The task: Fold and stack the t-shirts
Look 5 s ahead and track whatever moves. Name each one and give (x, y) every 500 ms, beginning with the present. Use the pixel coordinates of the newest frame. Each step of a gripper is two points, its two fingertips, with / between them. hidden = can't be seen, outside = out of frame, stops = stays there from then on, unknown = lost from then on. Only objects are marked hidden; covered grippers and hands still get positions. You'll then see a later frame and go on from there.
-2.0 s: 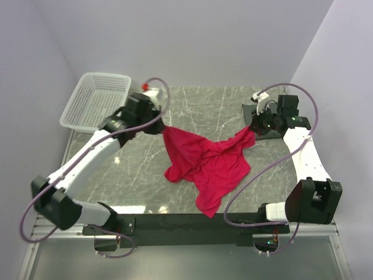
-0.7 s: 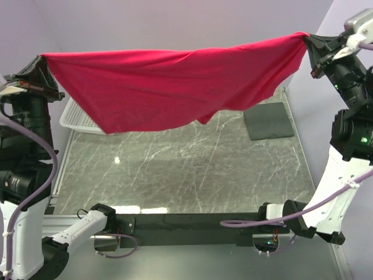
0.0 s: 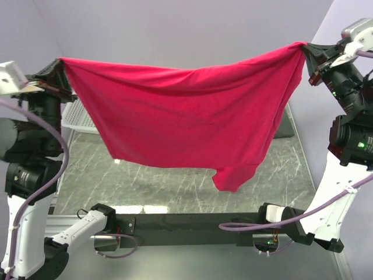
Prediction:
red t-shirt: (188, 114) (195, 106) (201, 98) (196, 135) (191, 171) (190, 165) stops
robot's left gripper: (61, 58)/(61, 58) (95, 70)/(95, 70) (59, 74)/(59, 74) (89, 77)/(89, 77) (133, 124)/(133, 124) (133, 116)/(133, 116) (133, 115)/(133, 115) (128, 101)/(141, 98) (111, 110)/(129, 105) (108, 127)/(125, 119) (110, 128)/(127, 120)
robot's right gripper: (304, 42)/(304, 42) (293, 54)/(293, 54) (314, 46)/(314, 46) (292, 57)/(292, 57) (231, 119)/(231, 119) (233, 111)/(233, 111) (234, 114)/(234, 114) (230, 113)/(235, 109) (211, 114)/(216, 110) (213, 116)/(218, 110) (212, 117)/(216, 113)

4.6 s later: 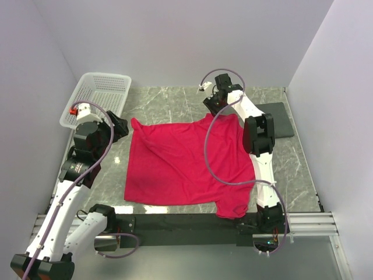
robot's left gripper: (108, 128)/(125, 120) (110, 128)/(127, 120) (112, 129)/(129, 121) (114, 129)/(130, 121) (117, 130)/(133, 123) (119, 131)/(134, 124) (128, 151)/(141, 141) (136, 184)/(146, 173) (133, 200)/(143, 189) (134, 196)/(138, 193) (137, 193)/(138, 191)
robot's right gripper: (213, 116)/(217, 111) (212, 117)/(216, 113) (214, 115)/(214, 115) (215, 94)/(215, 94) (215, 93)/(215, 93) (201, 92)/(209, 83) (230, 140)/(233, 130) (237, 199)/(235, 187) (236, 202)/(232, 190) (238, 203)/(234, 191) (239, 212)/(234, 200)

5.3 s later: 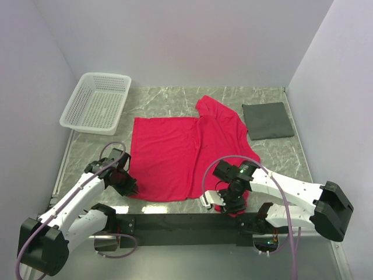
robot's left gripper: (137, 193)/(138, 191) (137, 193)/(138, 192) (135, 197)/(135, 197) (132, 189)/(139, 182) (134, 173)/(146, 162) (135, 175)/(147, 165) (135, 177)/(147, 167) (135, 175)/(147, 166) (129, 137)/(144, 129) (132, 119)/(145, 112) (134, 116)/(144, 110)
robot's right gripper: (233, 214)/(229, 206) (229, 211)/(229, 211) (221, 212)/(221, 212) (228, 204)/(223, 194) (245, 175)/(252, 170) (252, 178)/(260, 176) (253, 178)/(253, 178) (267, 177)/(269, 176) (249, 124)/(255, 120) (223, 114)/(230, 110) (219, 103)/(227, 99)

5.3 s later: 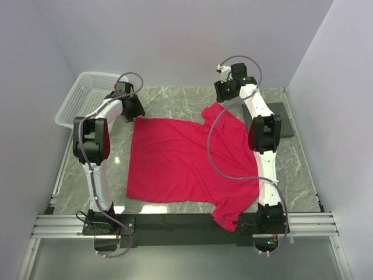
robot's left gripper: (134, 120)/(144, 116) (136, 121)/(142, 118) (139, 120)/(139, 120) (138, 122)/(138, 122) (140, 121)/(140, 121) (141, 121)/(141, 121) (141, 121)/(141, 121) (140, 116)/(140, 116) (136, 116)/(136, 116) (135, 114)/(135, 114) (130, 108)/(130, 108)
robot's right gripper: (217, 102)/(224, 99) (214, 102)/(221, 100) (213, 105)/(221, 102) (214, 105)/(222, 102) (214, 108)/(222, 104) (217, 108)/(219, 106) (218, 108)/(218, 108) (222, 98)/(222, 98) (224, 95)/(224, 95) (231, 87)/(231, 87) (237, 86)/(237, 86)

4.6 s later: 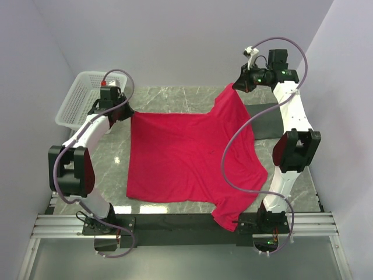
red t-shirt: (195, 158) (193, 156) (191, 149) (190, 144) (190, 145) (190, 144) (189, 143) (189, 141) (195, 120) (210, 112) (204, 147)
robot's left gripper: (134, 112)/(134, 112) (130, 108)/(130, 108) (126, 101)/(126, 101) (127, 102)/(127, 102) (129, 101)/(129, 101) (130, 101)/(130, 101) (131, 105)/(131, 105) (130, 104)/(130, 104) (111, 76)/(111, 76) (60, 48)/(60, 48) (98, 71)/(98, 71)
robot's right gripper: (232, 87)/(232, 87) (237, 85)/(237, 85) (237, 72)/(237, 72) (228, 71)/(228, 71) (225, 75)/(225, 75) (225, 82)/(225, 82) (226, 88)/(226, 88) (228, 89)/(228, 89) (266, 44)/(266, 44) (340, 34)/(340, 34) (292, 50)/(292, 50)

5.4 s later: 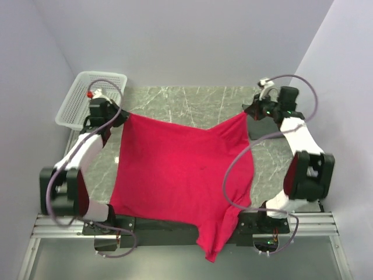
red t-shirt: (188, 174) (188, 162) (186, 157) (185, 155) (185, 154) (185, 154) (185, 155) (185, 156) (184, 159) stops
robot's left gripper: (129, 114)/(129, 114) (132, 108)/(132, 108) (132, 108)/(132, 108) (131, 99)/(131, 99) (132, 101)/(132, 101) (133, 103)/(133, 103) (133, 103)/(133, 103) (131, 104)/(131, 104) (130, 107)/(130, 107) (129, 106)/(129, 106) (127, 104)/(127, 104)
robot's right gripper: (245, 110)/(245, 110) (240, 96)/(240, 96) (235, 87)/(235, 87) (235, 86)/(235, 86) (233, 87)/(233, 87) (229, 92)/(229, 92) (228, 102)/(228, 102) (227, 106)/(227, 106) (221, 121)/(221, 121) (223, 126)/(223, 126) (223, 130)/(223, 130)

